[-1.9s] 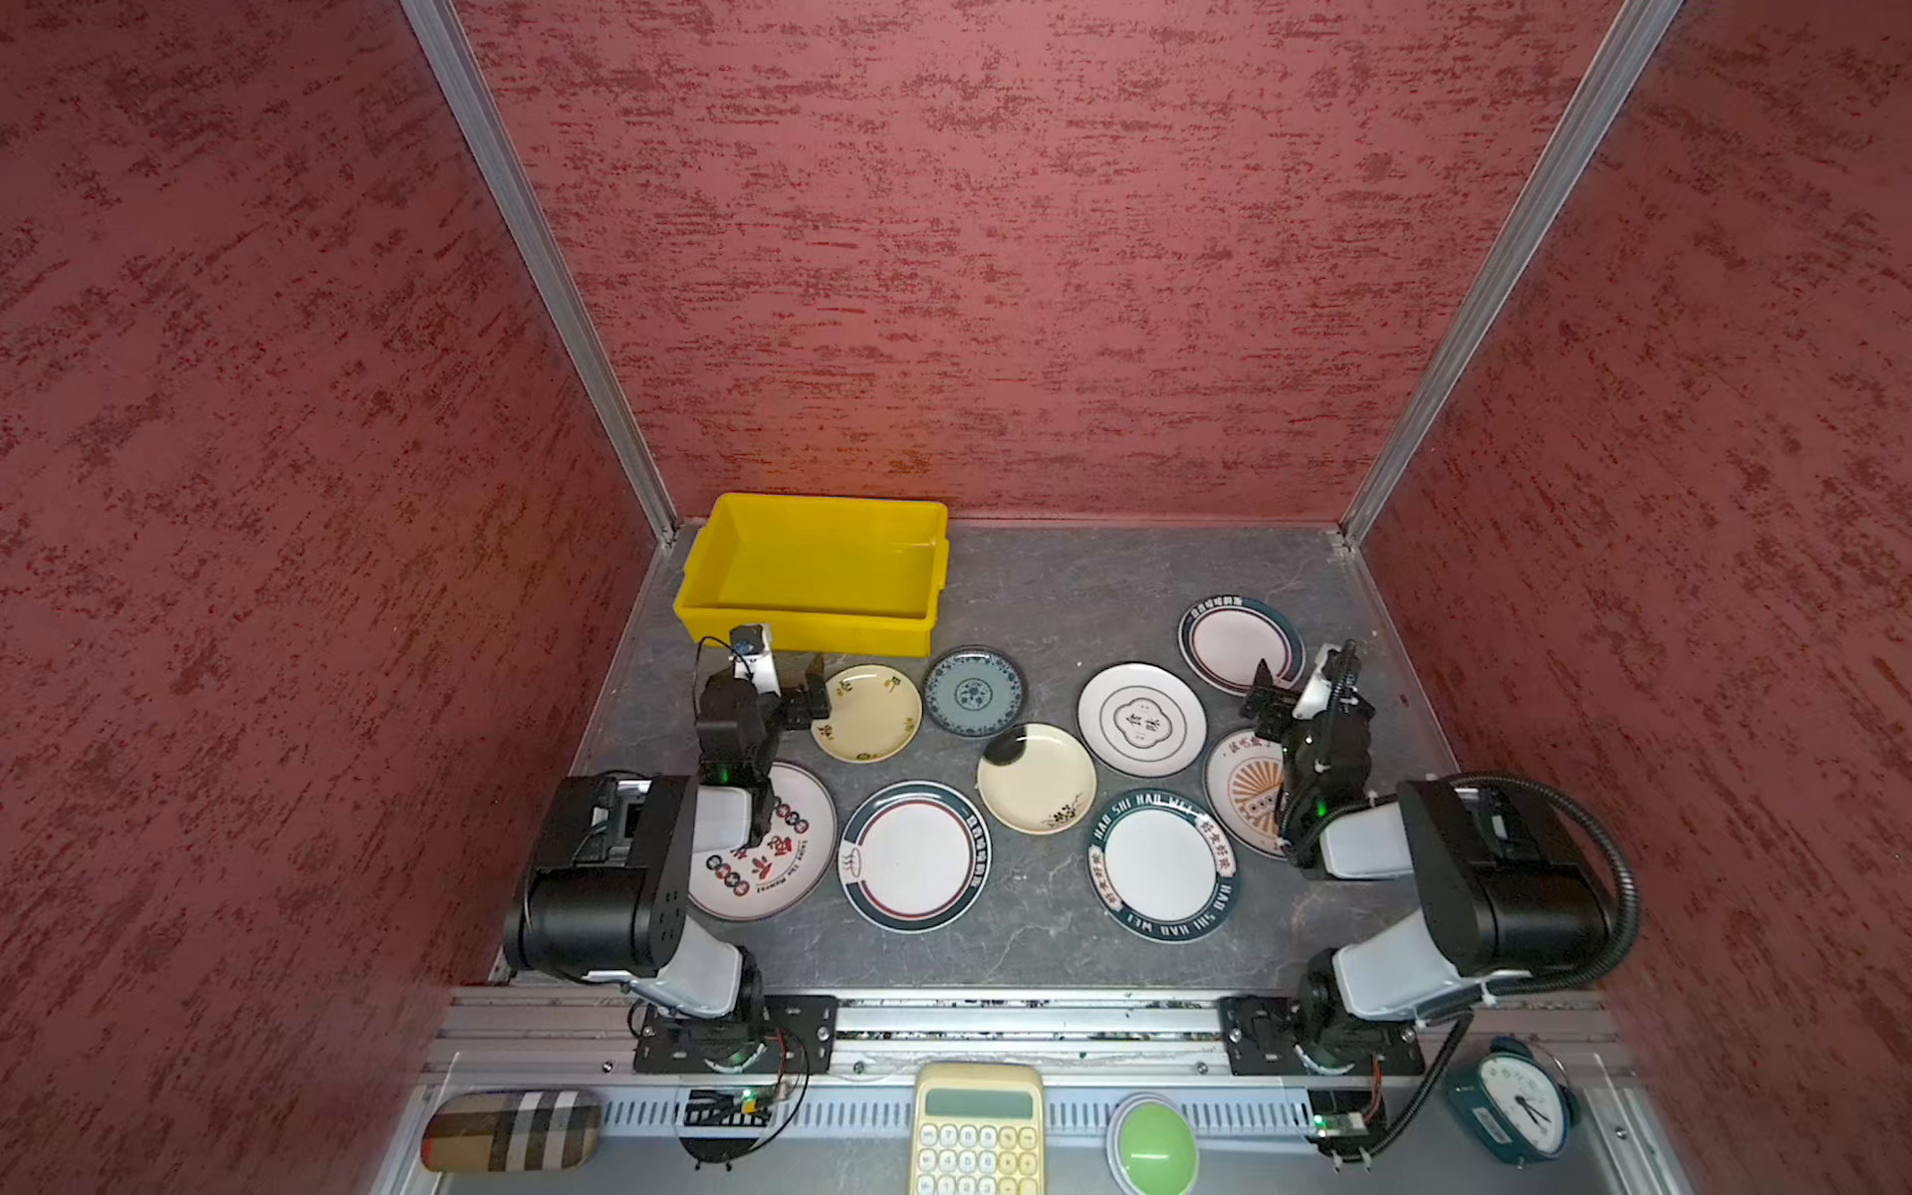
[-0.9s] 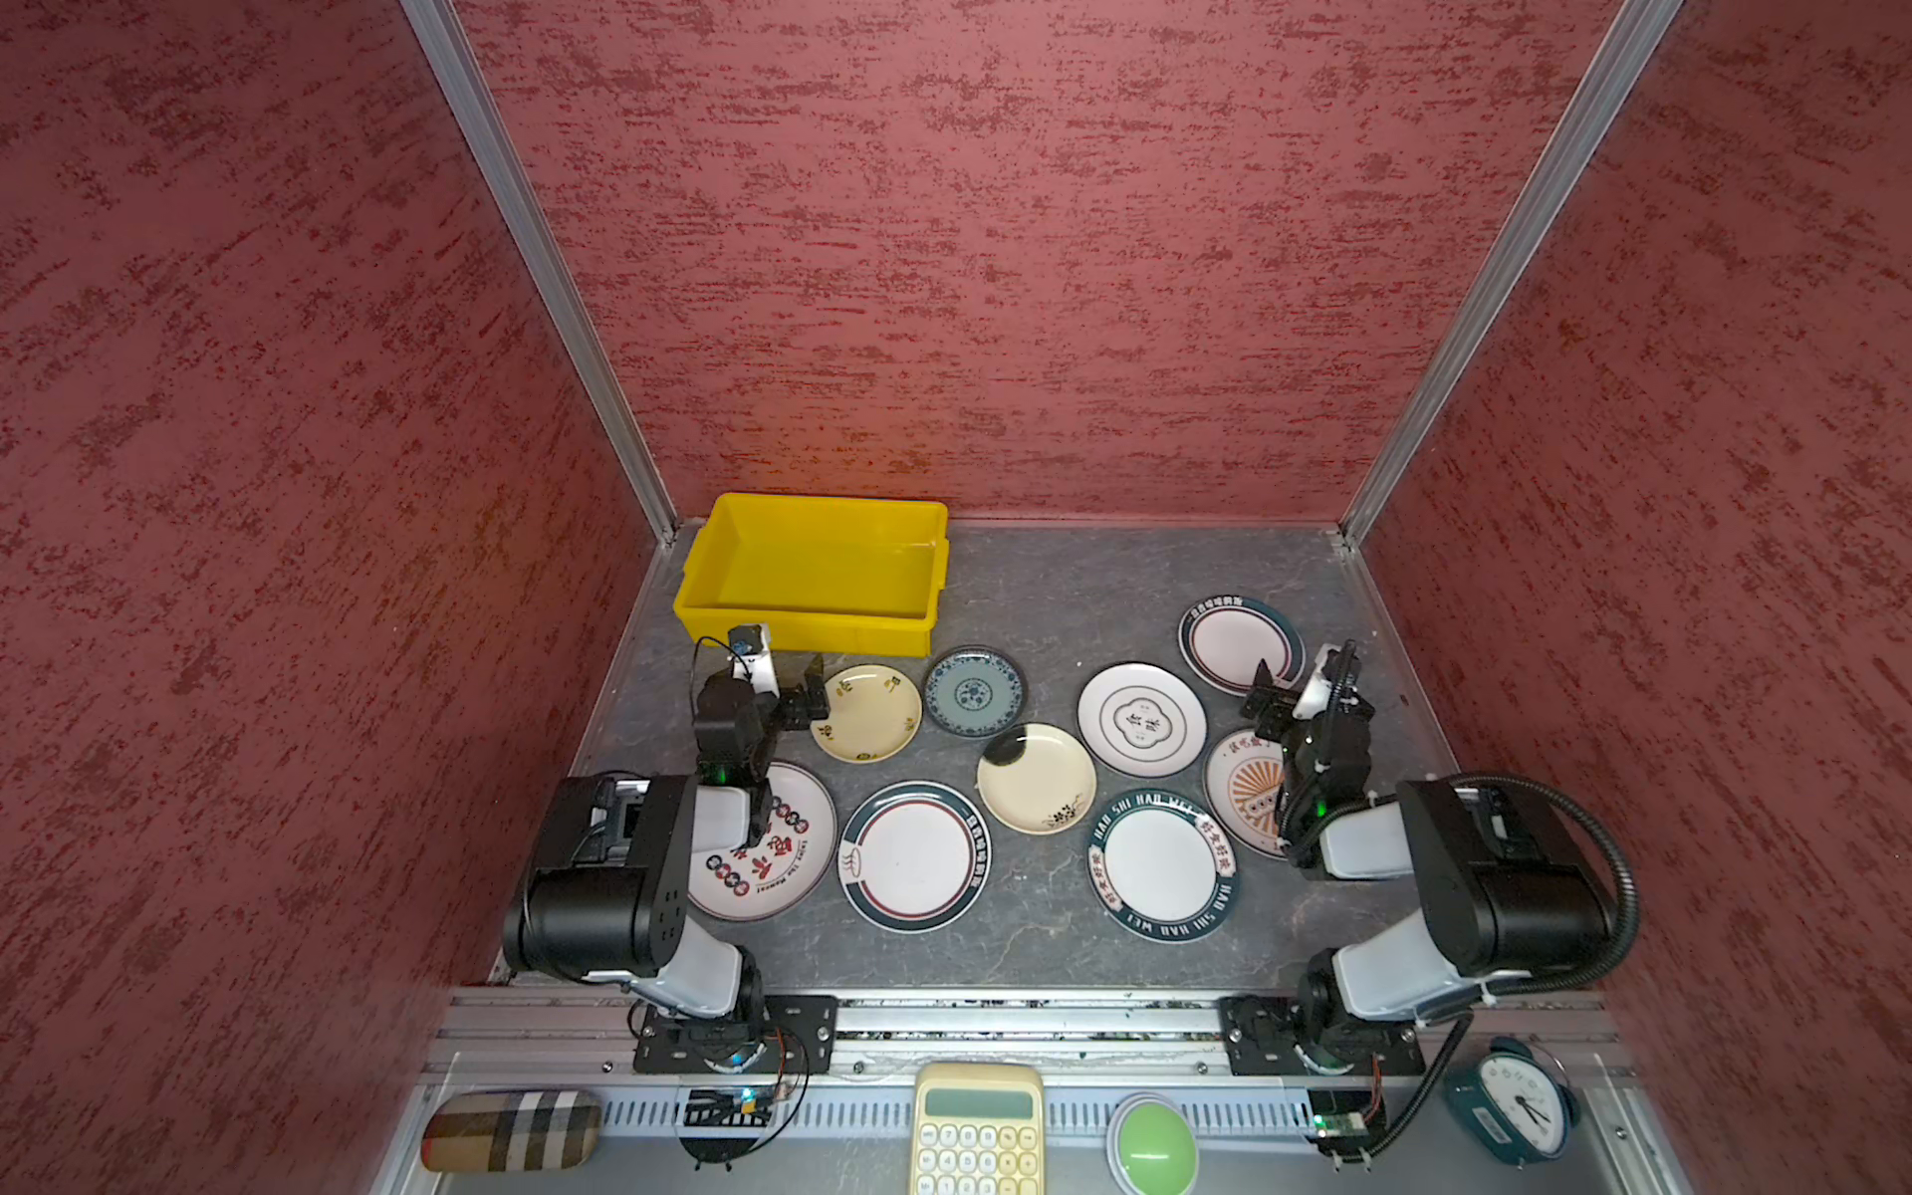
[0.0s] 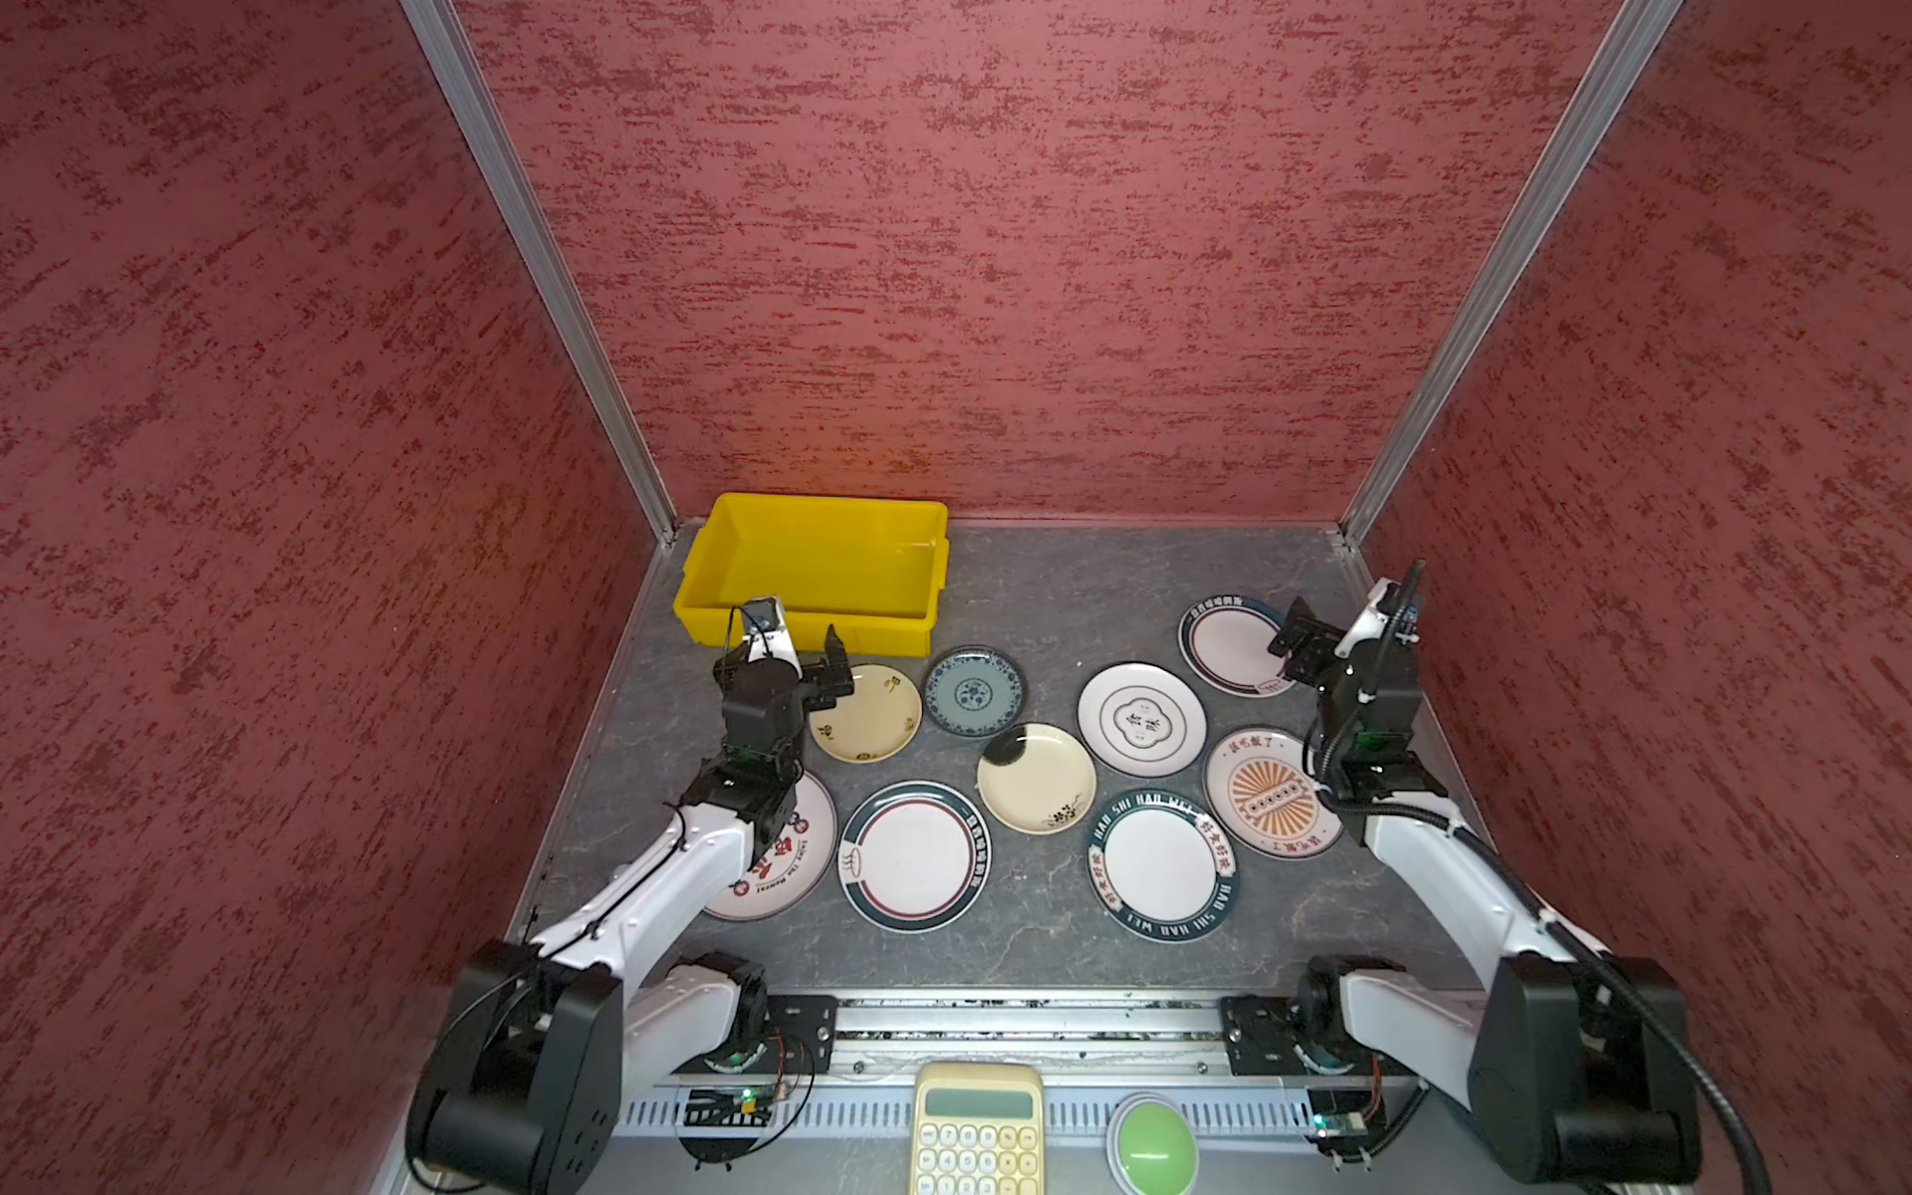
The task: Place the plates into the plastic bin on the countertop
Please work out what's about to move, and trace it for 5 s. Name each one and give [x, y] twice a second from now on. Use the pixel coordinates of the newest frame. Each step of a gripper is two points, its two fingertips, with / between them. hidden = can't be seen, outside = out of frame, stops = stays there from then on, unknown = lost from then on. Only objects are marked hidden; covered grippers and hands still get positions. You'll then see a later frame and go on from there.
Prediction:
white plate with dark green and red rim: [1240, 645] [1240, 645] [1240, 645] [1240, 645] [1236, 640] [1232, 636] [1231, 634] [1245, 609] [1222, 615] [1120, 648] [1055, 660]
robot's left gripper: [754, 642]/[831, 630] [786, 668]/[860, 650] [823, 675]/[892, 663] [826, 685]/[889, 670] [827, 696]/[887, 678] [825, 697]/[884, 676] [823, 700]/[881, 677] [826, 707]/[881, 678] [846, 708]/[894, 674] [919, 684]/[964, 664] [939, 671]/[974, 657]
robot's right gripper: [1302, 601]/[1375, 631] [1269, 639]/[1327, 674] [1288, 647]/[1329, 692] [1277, 659]/[1304, 698] [1273, 664]/[1283, 682] [1273, 666]/[1278, 677] [1277, 661]/[1277, 662] [1300, 637]/[1301, 637] [1276, 647]/[1277, 648] [1184, 669]/[1185, 670] [1120, 674]/[1120, 675]

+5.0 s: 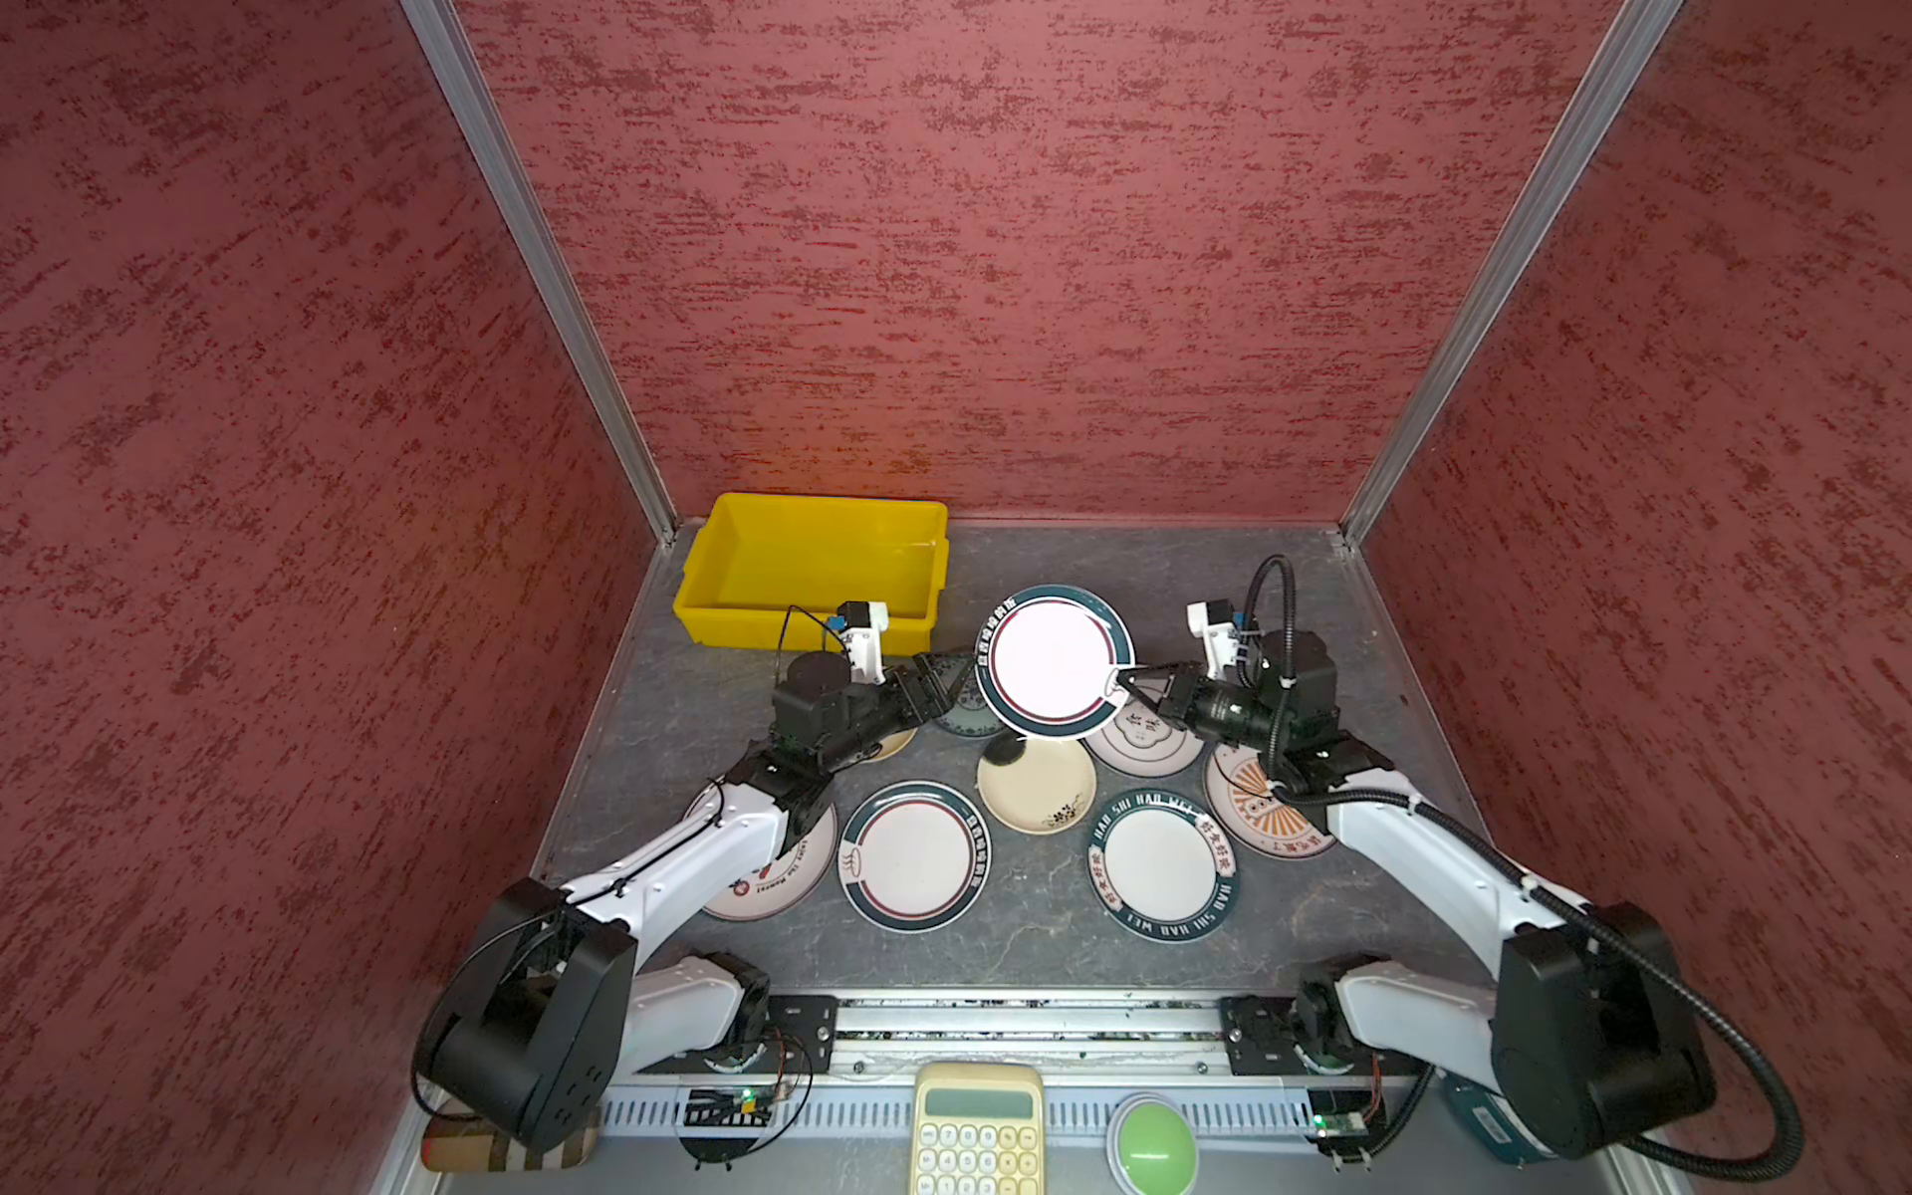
white plate with dark green and red rim: [1055, 660] [1031, 662] [1010, 660] [929, 606] [835, 572] [835, 553] [866, 571] [872, 581] stops
robot's left gripper: [939, 671]/[974, 657] [952, 667]/[971, 660] [963, 668]/[965, 667] [886, 620]/[887, 619] [787, 570]/[789, 568] [792, 568]/[794, 566] [850, 573]/[852, 572] [846, 576]/[863, 569] [826, 591]/[884, 568] [821, 576]/[881, 552] [803, 586]/[867, 560]
robot's right gripper: [1120, 674]/[1120, 675] [1086, 672]/[1086, 672] [1074, 670]/[1078, 673] [1075, 620]/[1112, 632] [1083, 637]/[1124, 647] [1107, 664]/[1151, 674] [1121, 678]/[1165, 691] [1126, 684]/[1174, 700] [1131, 709]/[1188, 730] [1125, 703]/[1181, 723] [1105, 691]/[1156, 711]

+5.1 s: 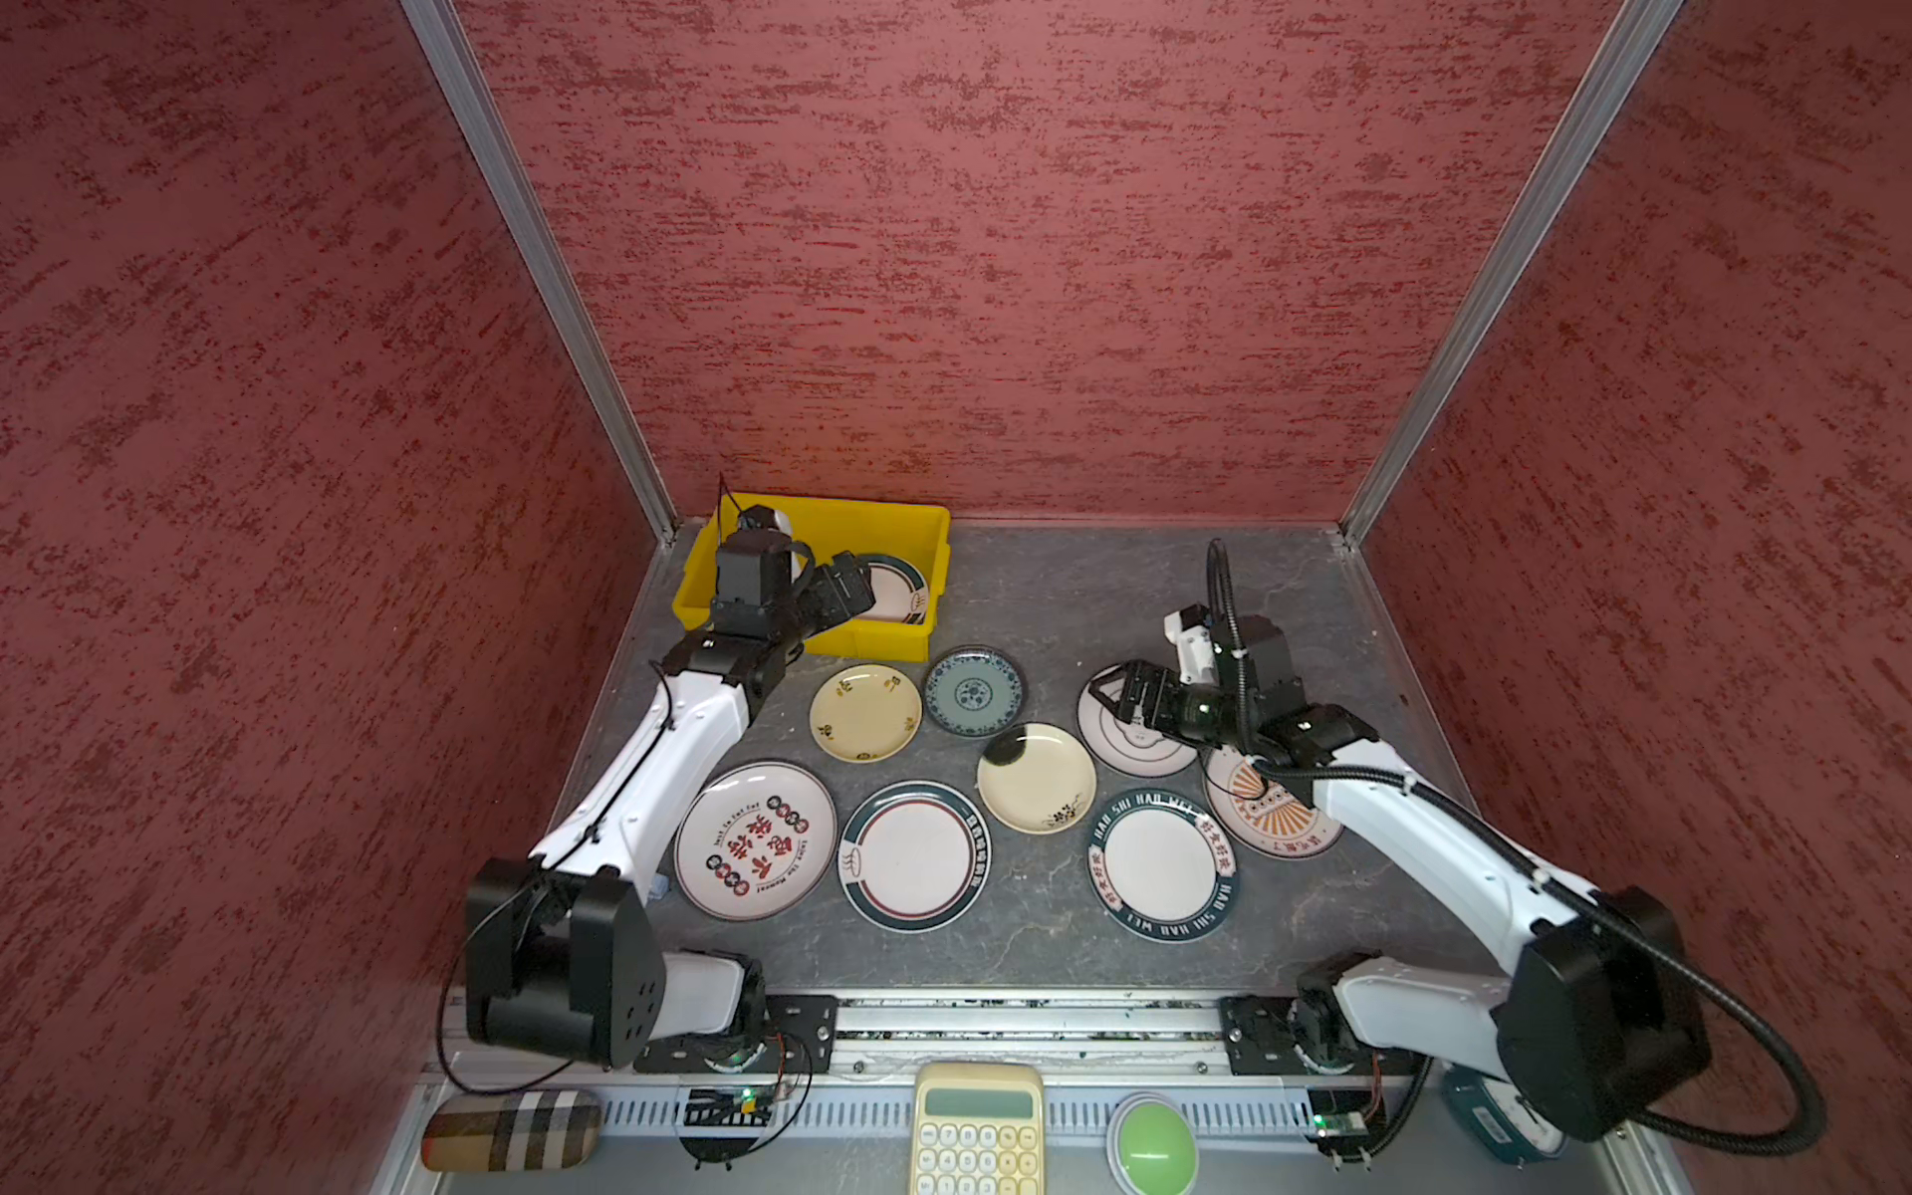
small blue patterned plate: [974, 690] [974, 690] [974, 690] [974, 690] [974, 690] [982, 685] [1026, 663] [1072, 657] [1079, 682] [1067, 685] [1054, 680]
robot's left gripper: [802, 596]/[865, 568] [791, 672]/[848, 639] [810, 670]/[854, 633] [820, 672]/[860, 633] [814, 674]/[851, 633] [813, 676]/[849, 634] [813, 676]/[849, 634] [855, 683]/[892, 645] [947, 682]/[989, 654] [985, 670]/[1008, 654] [1002, 672]/[1014, 662]
robot's right gripper: [1094, 686]/[1143, 706] [1034, 667]/[1071, 684] [1007, 664]/[1036, 676] [1012, 671]/[1035, 679] [1015, 677]/[1026, 682] [1022, 682]/[1026, 684] [1079, 665]/[1080, 665] [1126, 665]/[1127, 666] [1130, 695]/[1130, 696] [1114, 697]/[1115, 698] [1105, 697]/[1105, 698]

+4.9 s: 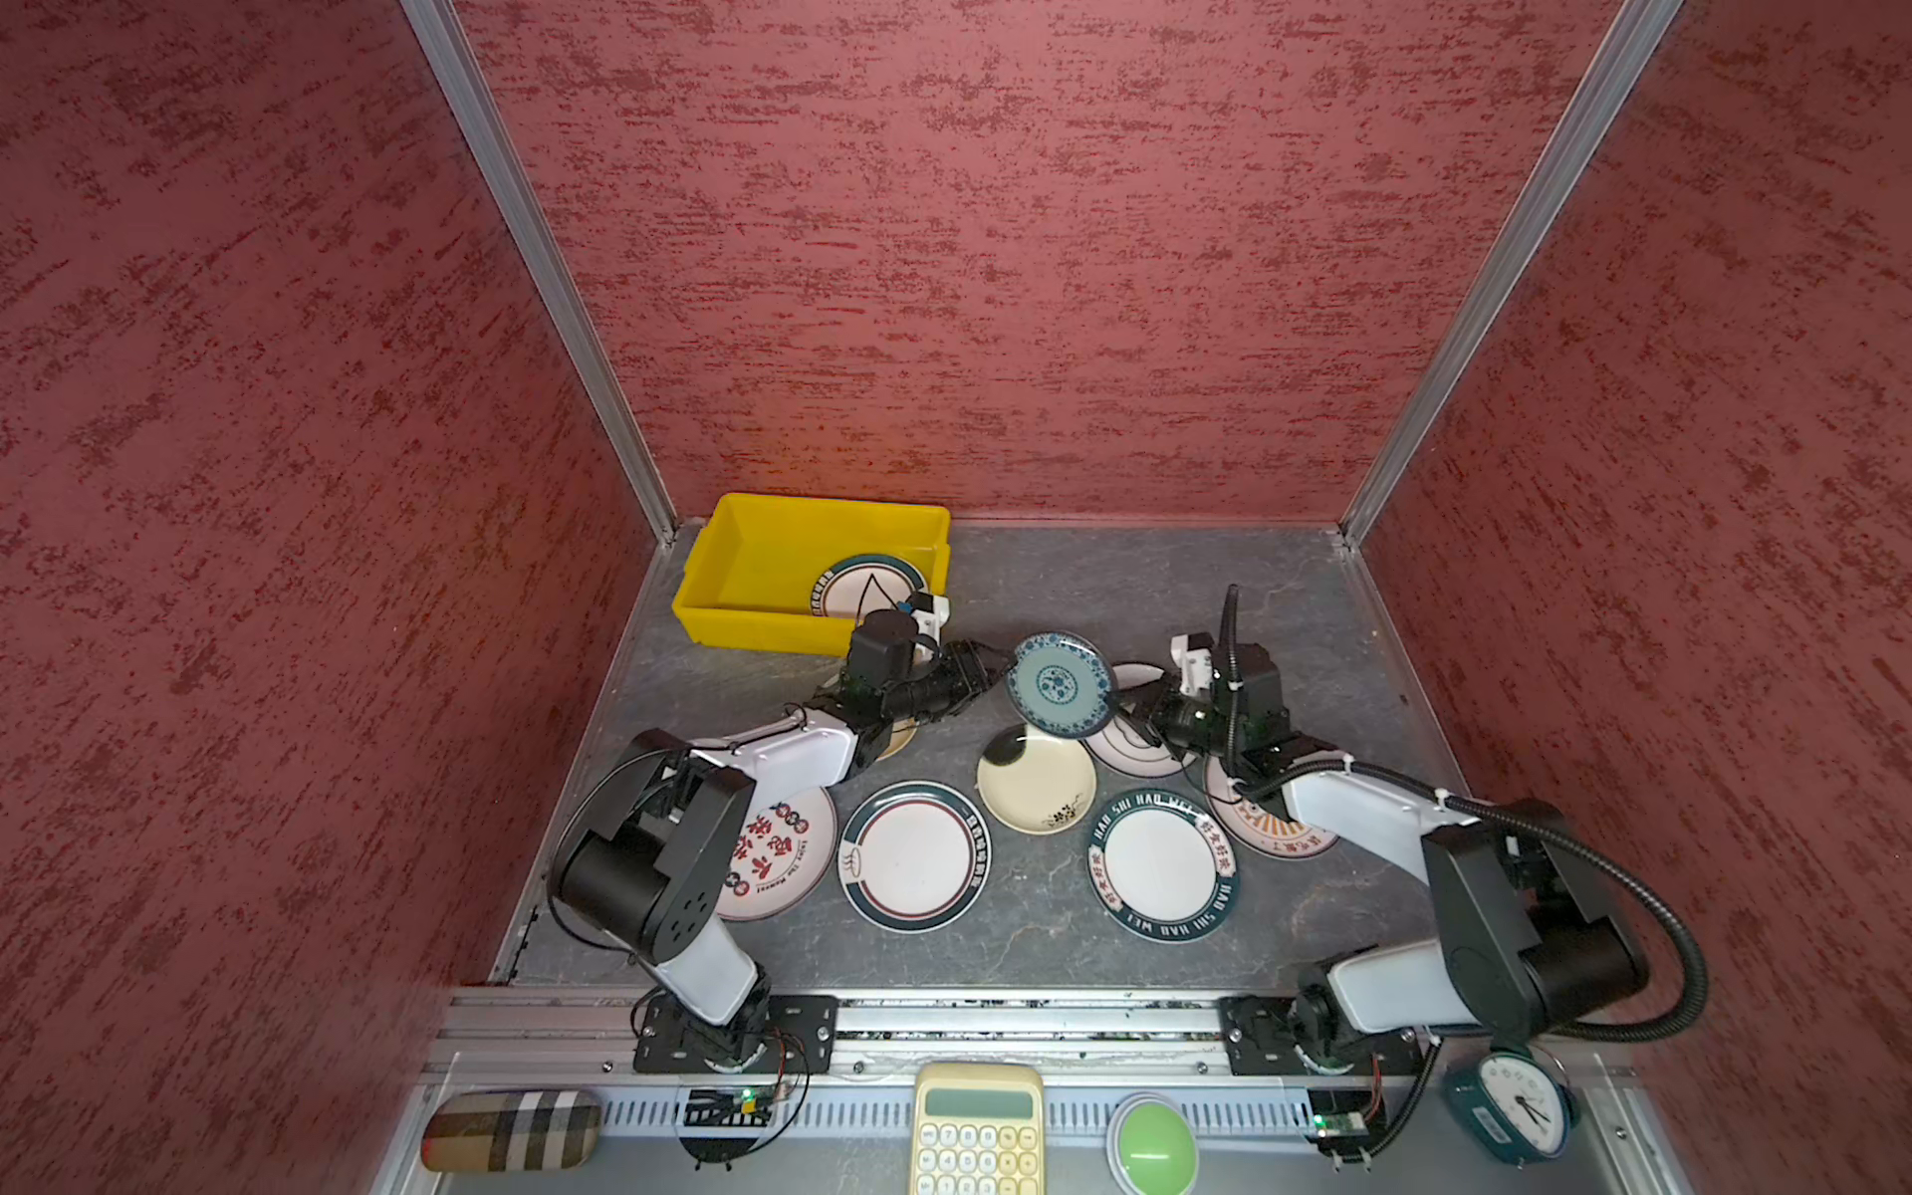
small blue patterned plate: [1061, 684] [1025, 662] [990, 641] [926, 589] [866, 553] [865, 560] [866, 571] [869, 583] stops
robot's left gripper: [999, 672]/[1015, 660] [1001, 679]/[1003, 678] [956, 648]/[958, 647] [875, 601]/[877, 599] [809, 535]/[811, 533] [820, 562]/[822, 560] [823, 572]/[825, 571] [821, 580]/[845, 568] [822, 582]/[879, 560] [794, 572]/[860, 548] [775, 702]/[840, 669]
robot's right gripper: [1106, 696]/[1107, 697] [1088, 677]/[1099, 691] [1080, 665]/[1104, 696] [1095, 677]/[1124, 703] [1137, 737]/[1172, 758] [1142, 759]/[1171, 767] [1146, 753]/[1174, 761] [1157, 746]/[1191, 758] [1165, 740]/[1204, 757] [1168, 739]/[1216, 767] [1136, 728]/[1182, 759]

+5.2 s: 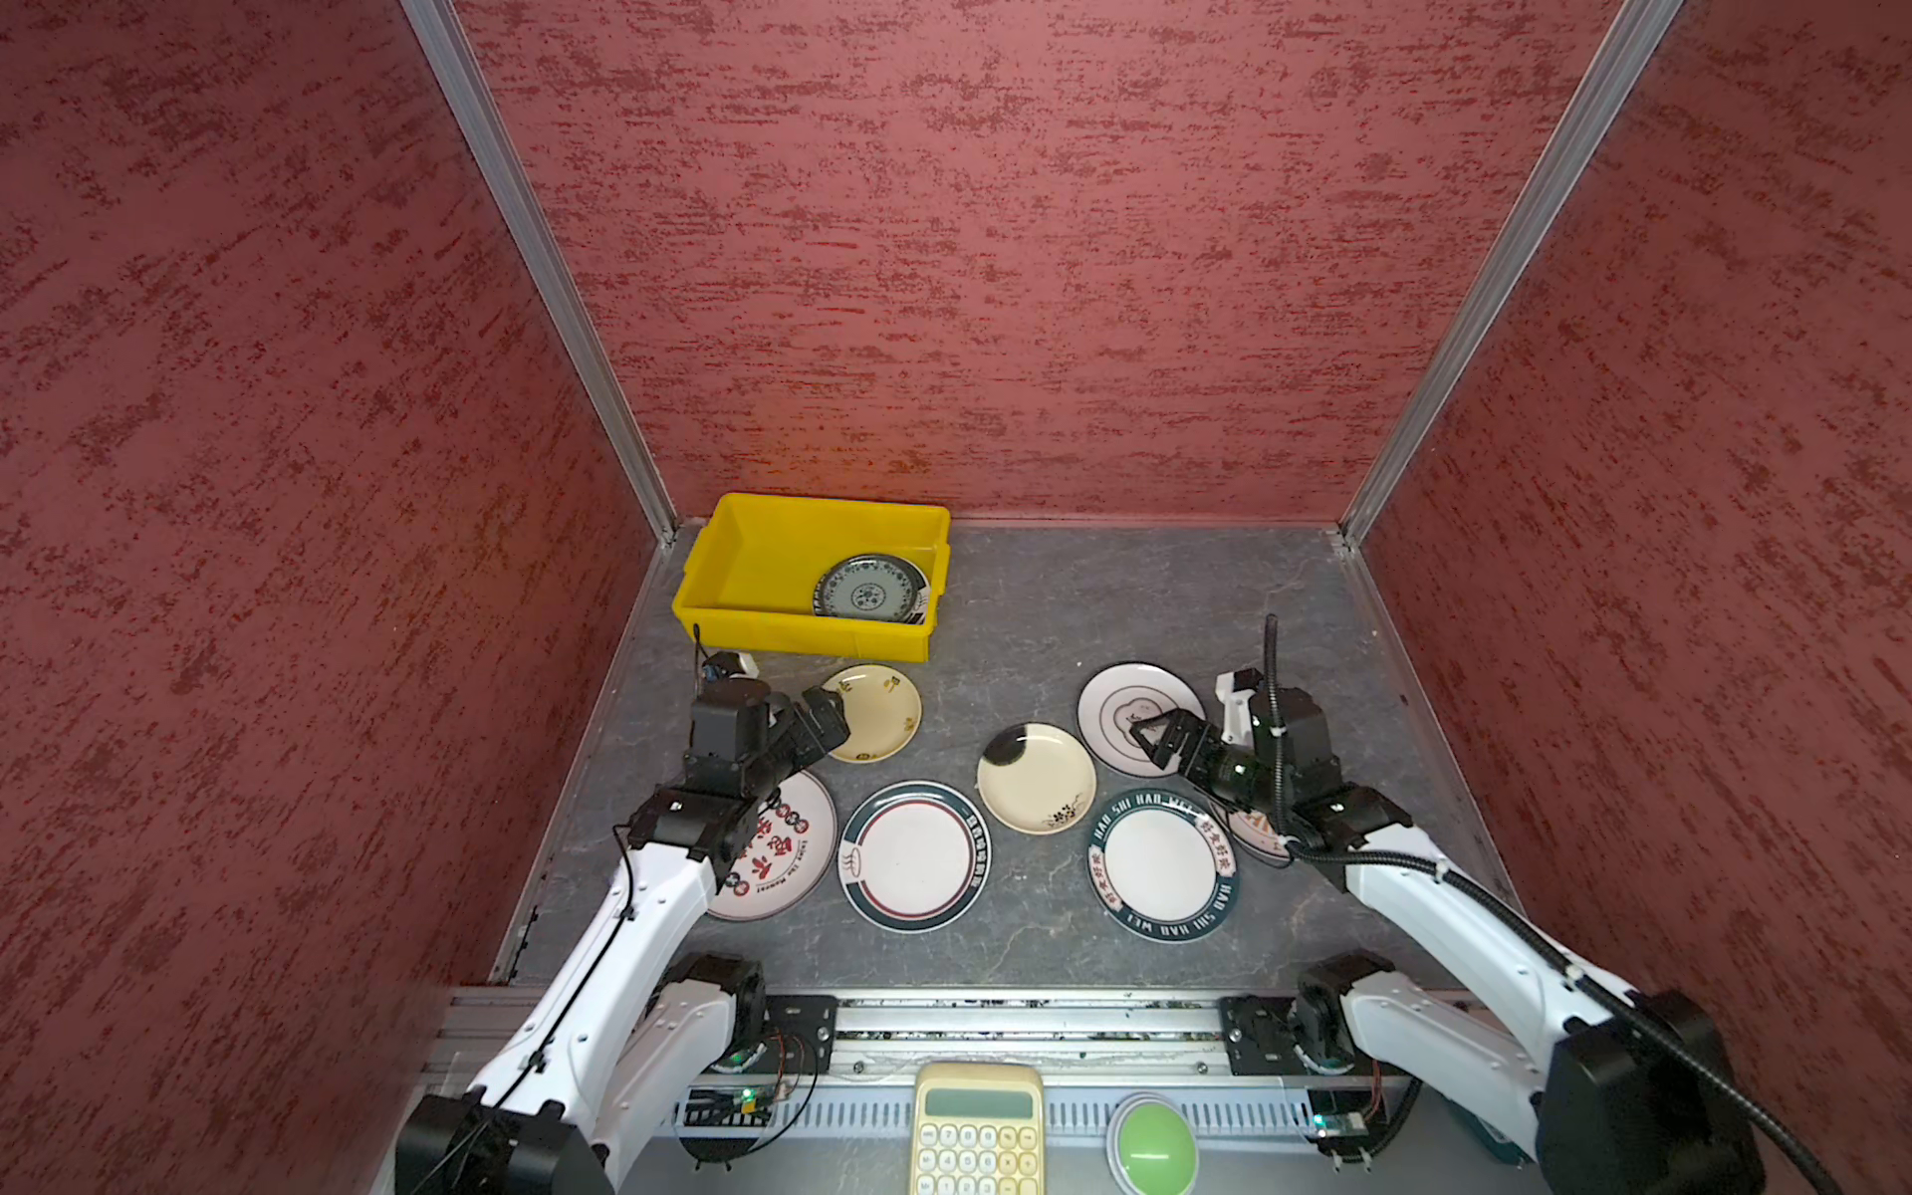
white plate with orange sunburst: [1276, 792] [1276, 792] [1275, 790] [1270, 785] [1270, 780] [1273, 769] [1274, 759] [1271, 754] [1281, 753] [1287, 725] [1201, 718]
robot's left gripper: [778, 736]/[839, 699] [817, 736]/[872, 706] [828, 730]/[883, 708] [836, 725]/[890, 707] [836, 724]/[890, 707] [837, 726]/[890, 707] [838, 728]/[890, 707] [841, 732]/[891, 709] [842, 731]/[891, 708] [845, 732]/[893, 708] [858, 731]/[902, 708]
robot's right gripper: [1133, 729]/[1178, 760] [1208, 741]/[1256, 791] [1247, 783]/[1280, 851] [1253, 803]/[1275, 866] [1263, 821]/[1272, 857] [1265, 817]/[1268, 837] [1266, 817]/[1267, 827] [1270, 804]/[1270, 806] [1293, 814]/[1293, 815] [1307, 774]/[1308, 775] [1239, 756]/[1239, 757]

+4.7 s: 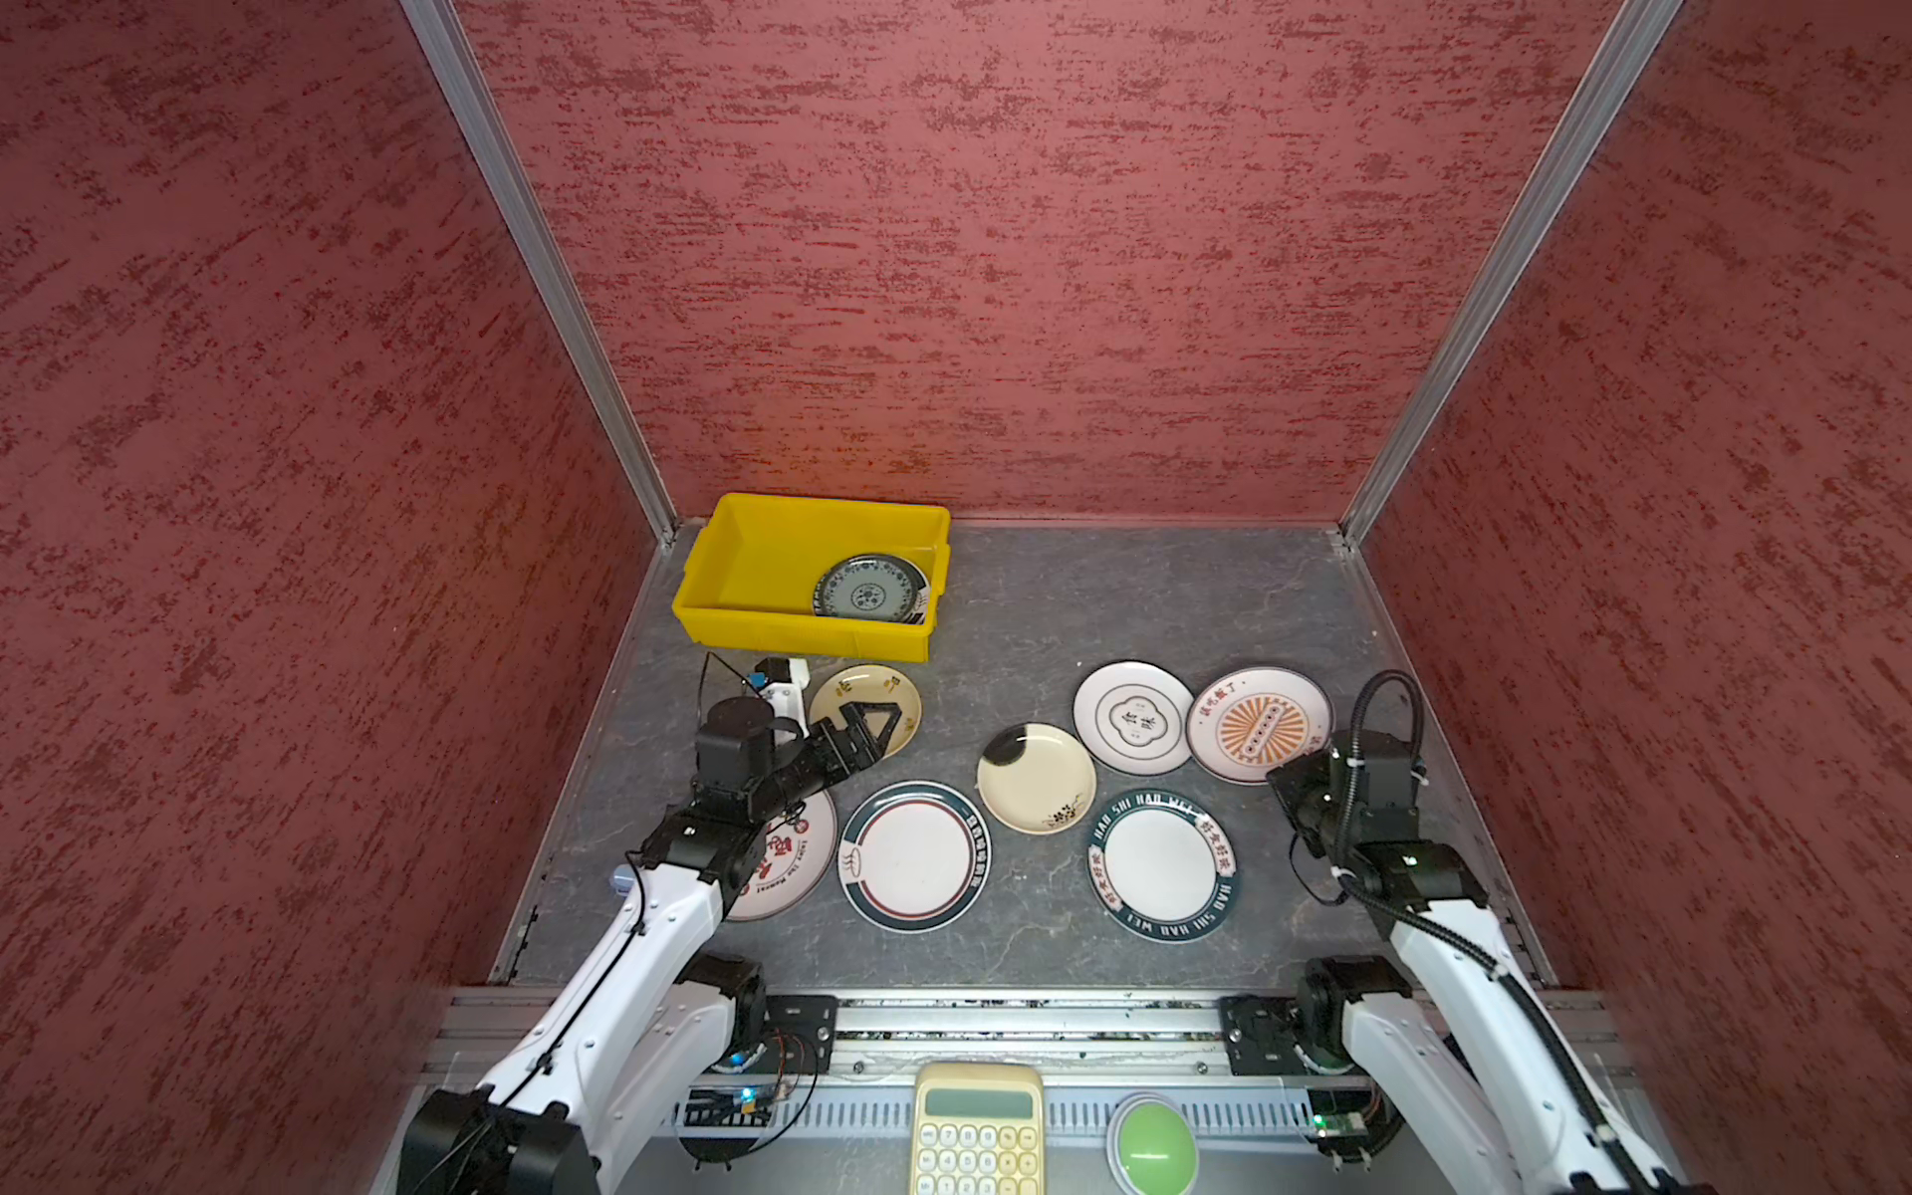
white plate with orange sunburst: [1258, 726] [1164, 713] [1070, 699] [996, 690] [971, 688] [957, 687] [941, 687] [912, 641] [874, 553] [861, 540] [871, 554]
robot's left gripper: [852, 734]/[898, 710] [869, 731]/[911, 709] [880, 735]/[920, 709] [893, 738]/[924, 714] [900, 734]/[917, 721] [907, 727]/[909, 725] [896, 727]/[897, 727] [865, 692]/[866, 691] [831, 581]/[832, 580] [823, 558]/[824, 557] [834, 575]/[836, 574]
robot's right gripper: [1283, 771]/[1283, 772] [1195, 753]/[1196, 755] [1097, 727]/[1098, 728] [1039, 729]/[1039, 730] [1012, 727]/[1013, 728] [1006, 731]/[1007, 732] [987, 708]/[1007, 734] [1032, 701]/[1065, 722] [1092, 735]/[1131, 748] [1118, 743]/[1162, 758] [1128, 746]/[1175, 764]

